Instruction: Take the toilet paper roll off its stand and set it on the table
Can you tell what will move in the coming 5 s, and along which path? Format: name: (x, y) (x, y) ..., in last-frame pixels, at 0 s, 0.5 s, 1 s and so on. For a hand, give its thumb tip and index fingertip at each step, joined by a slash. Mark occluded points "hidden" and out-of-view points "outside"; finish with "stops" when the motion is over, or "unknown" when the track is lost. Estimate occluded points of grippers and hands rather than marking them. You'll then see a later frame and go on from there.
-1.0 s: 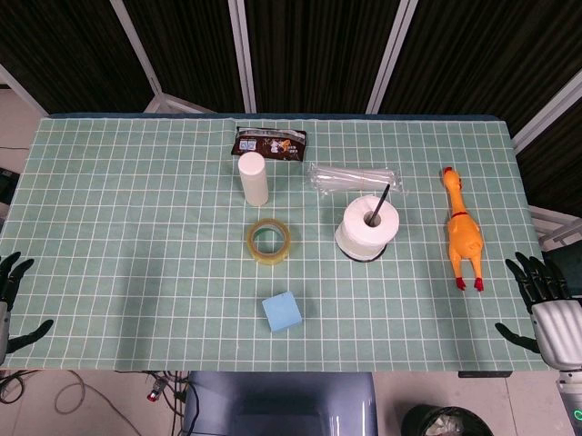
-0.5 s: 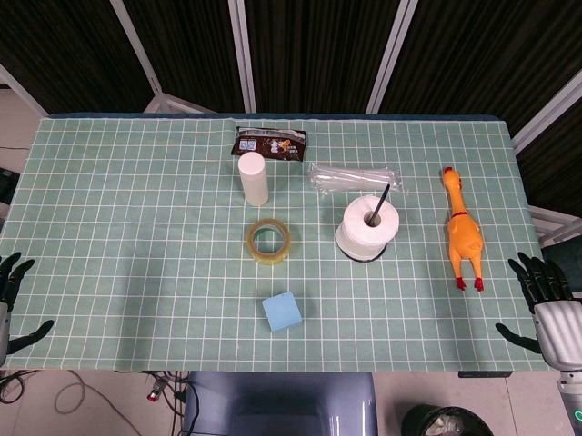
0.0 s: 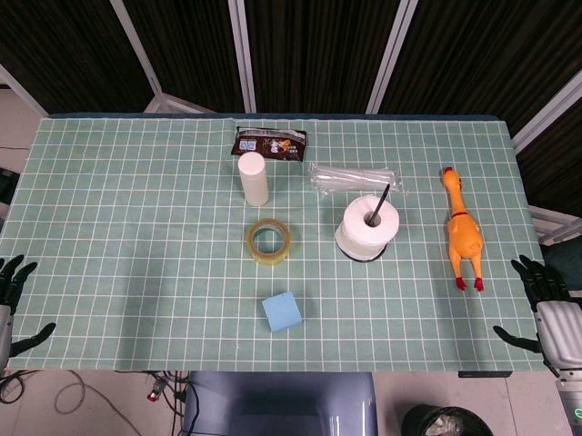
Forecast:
white toilet paper roll: (367, 227) (367, 227) (367, 227) (367, 227) (367, 227) (365, 223) (365, 222) (368, 210) (403, 177) (487, 124) (501, 159)
black wire stand: (365, 227) (365, 227) (365, 227) (365, 227) (365, 227) (363, 223) (361, 223) (360, 222) (368, 217) stops
right robot hand: (494, 327)/(512, 261) (446, 332)/(467, 263) (397, 291)/(425, 234) (369, 268)/(402, 219) (361, 254)/(395, 208) (354, 245)/(392, 203) (354, 242)/(391, 207) (358, 232)/(398, 197) (392, 203)/(440, 161) (469, 158)/(534, 114) (485, 192)/(548, 150)

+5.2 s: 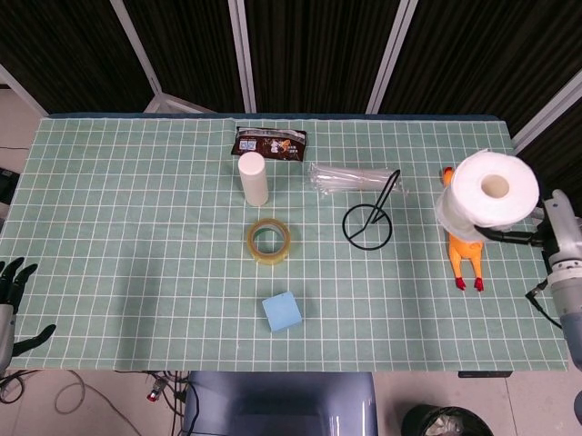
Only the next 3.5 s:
white toilet paper roll: (487, 195) (428, 276) (391, 278) (382, 276) (379, 283) (383, 284) stops
right robot hand: (476, 227)/(532, 187) (425, 302)/(463, 254) (388, 304)/(420, 256) (380, 303)/(409, 253) (379, 309)/(402, 257) (394, 307)/(413, 248) (466, 304)/(491, 235) (512, 322)/(526, 255)

